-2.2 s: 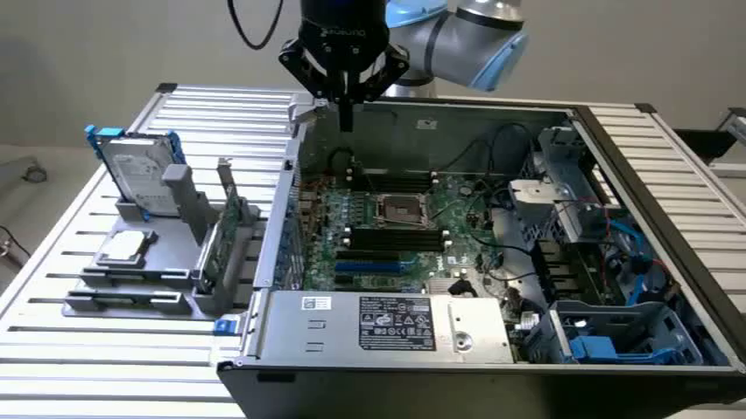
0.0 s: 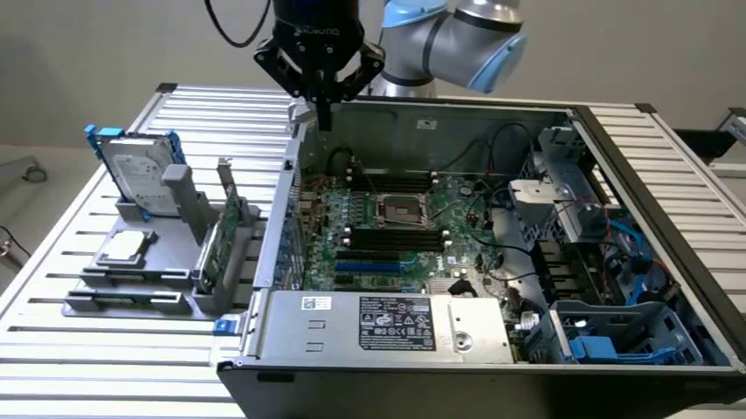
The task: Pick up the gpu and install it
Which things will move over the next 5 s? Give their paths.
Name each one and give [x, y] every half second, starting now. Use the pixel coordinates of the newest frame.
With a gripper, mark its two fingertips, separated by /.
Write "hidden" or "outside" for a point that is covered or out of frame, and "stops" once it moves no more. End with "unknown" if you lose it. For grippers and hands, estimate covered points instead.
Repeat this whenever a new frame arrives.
gripper: [323, 125]/[323, 125] [304, 126]/[303, 126] [288, 128]/[288, 128] [273, 131]/[273, 131] [260, 134]/[260, 134] [248, 137]/[248, 137] [236, 139]/[236, 139] [229, 142]/[228, 142] [223, 143]/[223, 143] [216, 145]/[216, 145] [209, 147]/[208, 147]

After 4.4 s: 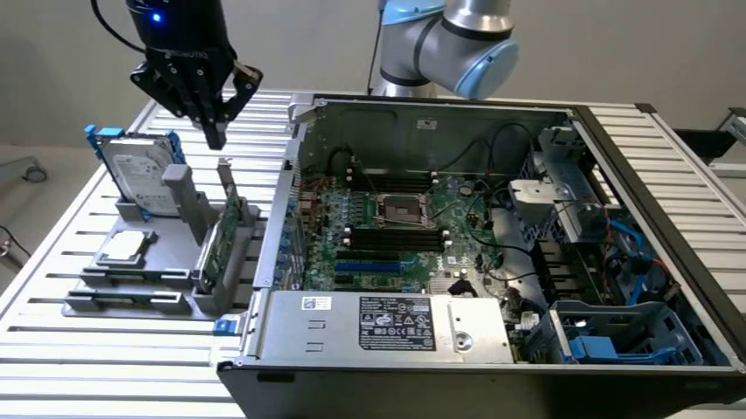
gripper: [218, 145]/[217, 145] [210, 147]/[210, 147] [208, 147]/[208, 147] [208, 147]/[208, 147] [208, 147]/[208, 147] [215, 148]/[200, 147] [218, 149]/[195, 148] [215, 155]/[192, 153] [214, 161]/[191, 159] [215, 168]/[192, 166] [217, 174]/[194, 173]

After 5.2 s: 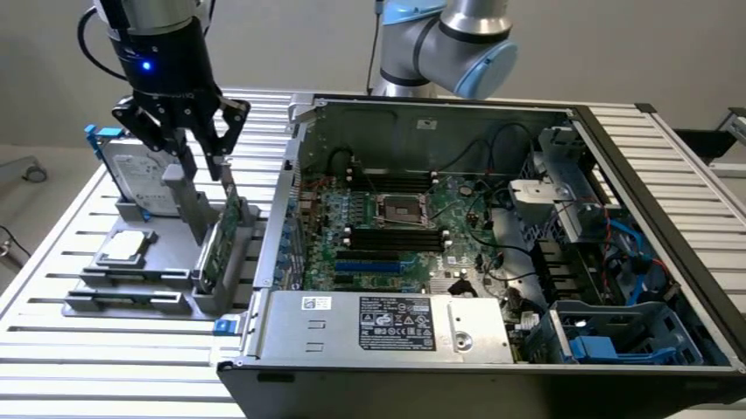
gripper: [216, 176]/[194, 176] [214, 183]/[192, 182] [211, 189]/[189, 188] [209, 195]/[187, 195] [210, 202]/[188, 202] [212, 208]/[190, 208] [215, 216]/[194, 216] [218, 222]/[197, 222] [221, 226]/[200, 226] [224, 231]/[203, 231] [224, 232]/[203, 232]

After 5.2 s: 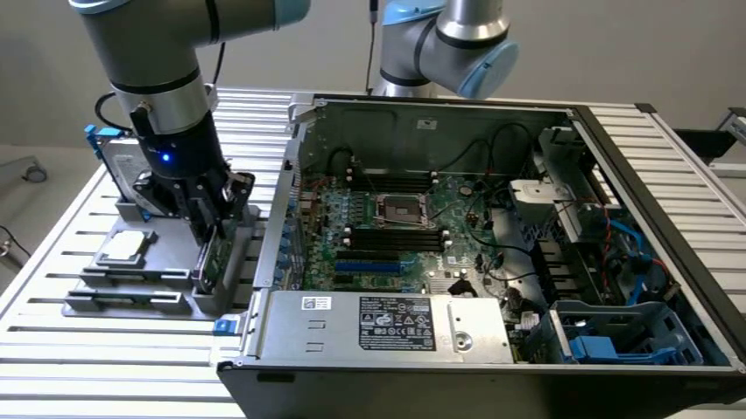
green graphics card: [218, 244] [218, 244] [218, 244] [218, 244] [217, 244] [217, 244] [216, 244] [216, 243] [213, 238] [211, 231] [209, 220]
gripper: [224, 233]/[204, 233] [225, 233]/[205, 233] [225, 234]/[205, 233] [226, 235]/[206, 234] [226, 235]/[206, 234] [223, 235]/[210, 235] [222, 235]/[210, 235] [222, 234]/[210, 234] [220, 228]/[207, 227] [217, 220]/[204, 219] [214, 211]/[201, 210]

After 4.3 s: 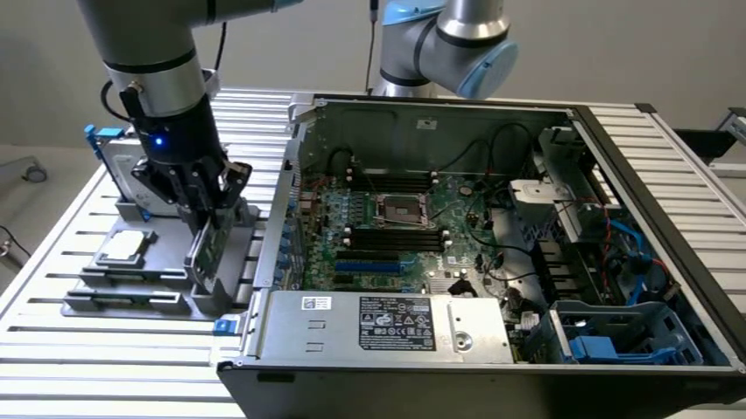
green graphics card: [212, 235] [210, 224] [208, 213] [206, 202] [204, 191] [216, 176] [233, 162] [249, 151] [265, 142] [287, 139] [310, 140]
gripper: [218, 223]/[205, 222] [215, 215]/[202, 214] [212, 204]/[198, 203] [207, 191]/[193, 190] [209, 177]/[194, 176] [223, 163]/[208, 162] [239, 147]/[224, 146] [257, 130]/[240, 129] [277, 120]/[260, 118] [299, 120]/[282, 119] [322, 122]/[305, 120]

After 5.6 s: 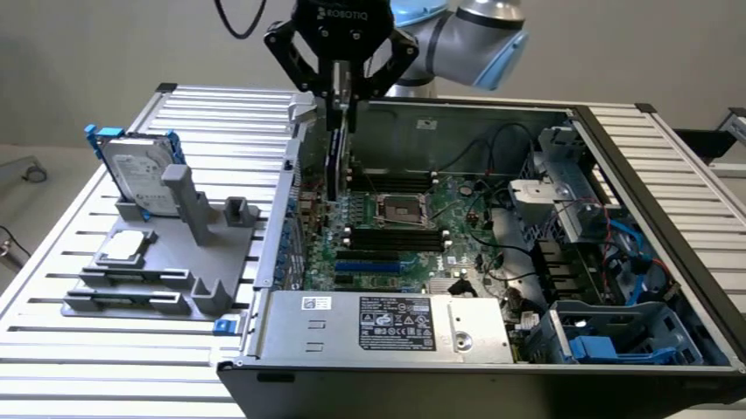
green graphics card: [338, 142] [361, 139] [381, 136] [395, 134] [397, 137] [397, 139] [397, 139] [398, 139] [400, 141] [403, 146] [406, 151]
gripper: [348, 127]/[332, 126] [370, 130]/[354, 128] [393, 115]/[376, 113] [405, 116]/[388, 114] [405, 121]/[388, 120] [405, 121]/[388, 120] [405, 121]/[388, 120] [405, 121]/[389, 120] [411, 123]/[395, 121] [413, 129]/[397, 128] [412, 135]/[396, 135]

